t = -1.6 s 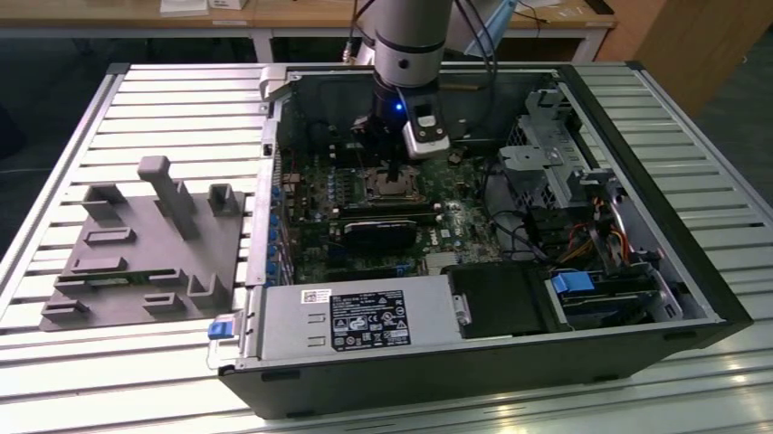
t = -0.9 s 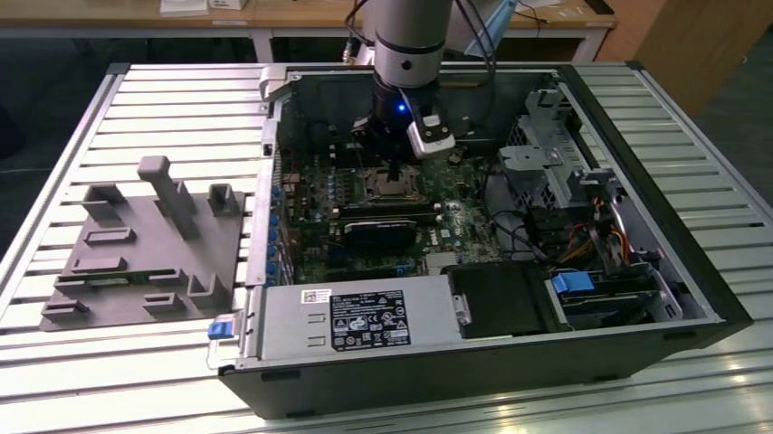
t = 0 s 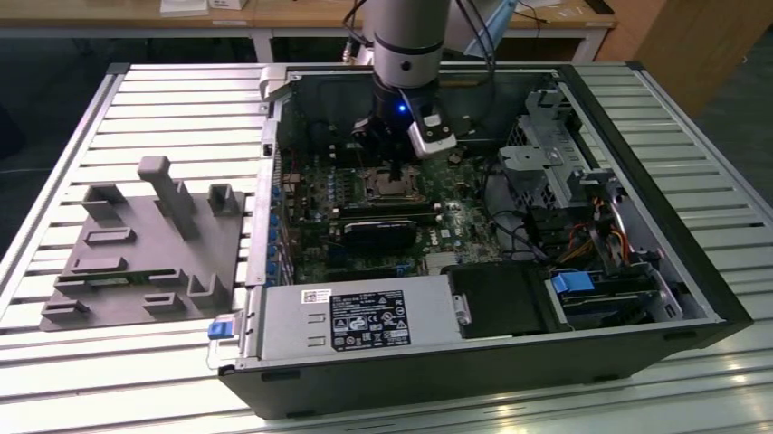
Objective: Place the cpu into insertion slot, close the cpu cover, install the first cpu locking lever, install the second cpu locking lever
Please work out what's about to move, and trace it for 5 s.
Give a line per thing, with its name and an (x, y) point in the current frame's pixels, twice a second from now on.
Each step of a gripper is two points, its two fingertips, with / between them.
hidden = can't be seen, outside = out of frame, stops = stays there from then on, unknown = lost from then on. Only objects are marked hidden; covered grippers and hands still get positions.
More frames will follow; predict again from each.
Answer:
gripper: (396, 181)/(395, 181) (396, 182)/(396, 182) (391, 182)/(391, 182) (384, 183)/(384, 183) (380, 185)/(380, 185) stops

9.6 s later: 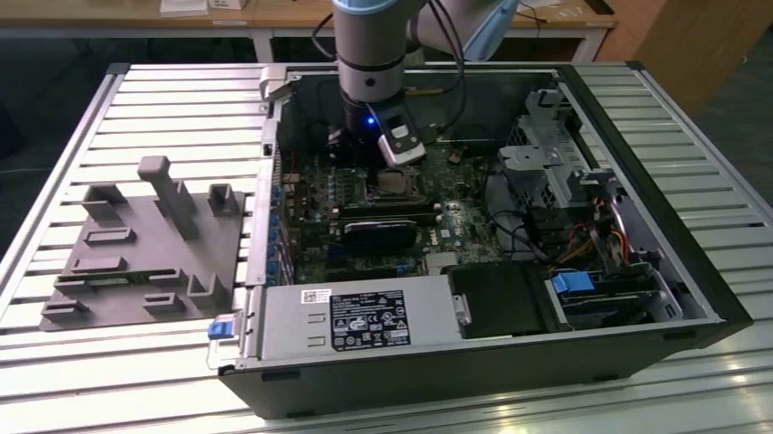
gripper: (374, 186)/(374, 186) (375, 186)/(375, 186) (376, 186)/(376, 186) (376, 185)/(376, 185) (377, 182)/(376, 182) (377, 182)/(376, 182) (380, 180)/(380, 180) (386, 179)/(385, 179) (389, 179)/(389, 179) stops

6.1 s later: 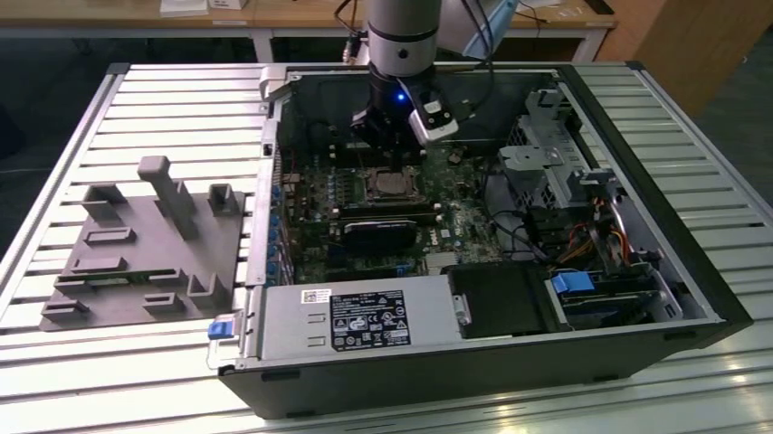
gripper: (396, 172)/(396, 172) (396, 174)/(396, 174) (396, 171)/(396, 171) (397, 170)/(397, 170) (398, 170)/(398, 170) (398, 170)/(398, 170) (394, 170)/(394, 170) (384, 170)/(383, 170) (374, 170)/(374, 170) (365, 170)/(365, 170) (358, 171)/(357, 171)

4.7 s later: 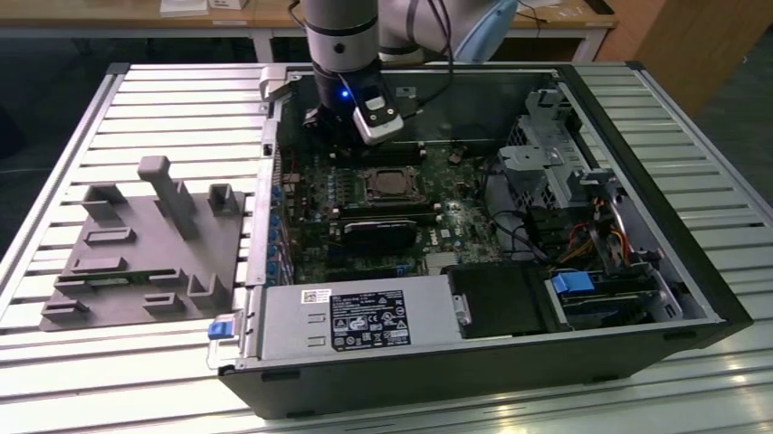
metal CPU locking lever: (359, 154) (359, 154) (359, 154) (359, 154) (359, 154) (360, 154) (362, 153) (375, 156) (384, 159) stops
gripper: (361, 171)/(361, 171) (357, 171)/(357, 171) (354, 169)/(354, 169) (352, 164)/(352, 164) (351, 159)/(351, 159) (351, 156)/(351, 156) (354, 155)/(354, 155) (364, 155)/(364, 155) (374, 154)/(373, 154) stops

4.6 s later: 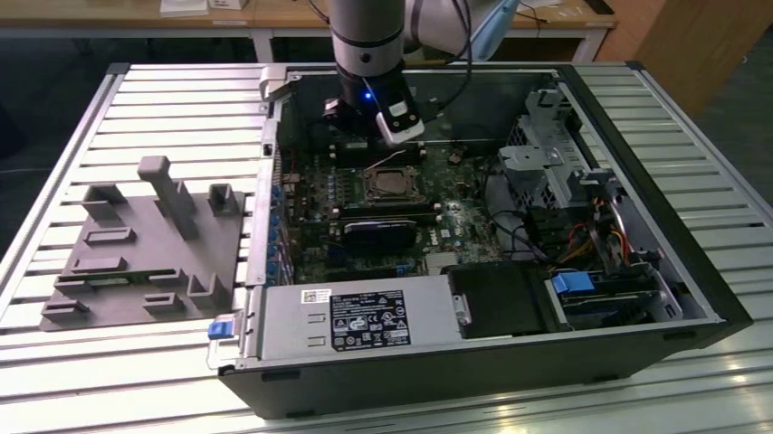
gripper: (374, 154)/(374, 154) (375, 156)/(375, 156) (376, 158)/(376, 158) (376, 158)/(376, 158) (377, 161)/(377, 161) (380, 163)/(380, 163) (380, 163)/(380, 163) (381, 163)/(381, 163) (388, 162)/(388, 162) (396, 160)/(395, 160) (395, 157)/(395, 157)

